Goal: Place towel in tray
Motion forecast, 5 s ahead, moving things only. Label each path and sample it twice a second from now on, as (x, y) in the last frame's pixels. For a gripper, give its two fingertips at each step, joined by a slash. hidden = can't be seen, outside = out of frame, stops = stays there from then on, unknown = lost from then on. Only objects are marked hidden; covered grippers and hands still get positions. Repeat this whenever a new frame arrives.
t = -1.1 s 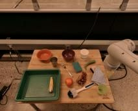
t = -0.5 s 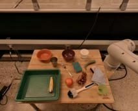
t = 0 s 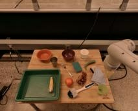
light gray towel: (99, 77) (99, 77) (99, 77) (99, 77) (99, 77) (99, 77) (99, 77) (99, 77) (99, 77) (99, 78) (94, 76)
robot's right gripper: (106, 79)/(103, 66) (106, 79)/(103, 66) (106, 79)/(103, 66) (105, 79)/(102, 66) (99, 78)/(95, 67) (97, 81)/(90, 70) (97, 83)/(89, 74) (98, 84)/(89, 75) (100, 84)/(90, 76) (97, 83)/(93, 79) (93, 78)/(91, 77)

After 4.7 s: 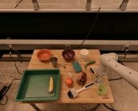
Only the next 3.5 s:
light gray towel: (99, 78) (91, 75) (78, 75) (68, 79) (57, 84) (49, 86) (44, 88) (41, 89)
robot's right gripper: (96, 81)/(94, 80) (89, 77)/(88, 76) (77, 78)/(75, 77) (64, 84)/(62, 83) (55, 88)/(53, 87) (47, 90)/(45, 89) (46, 92)/(34, 90) (47, 93)/(30, 89)

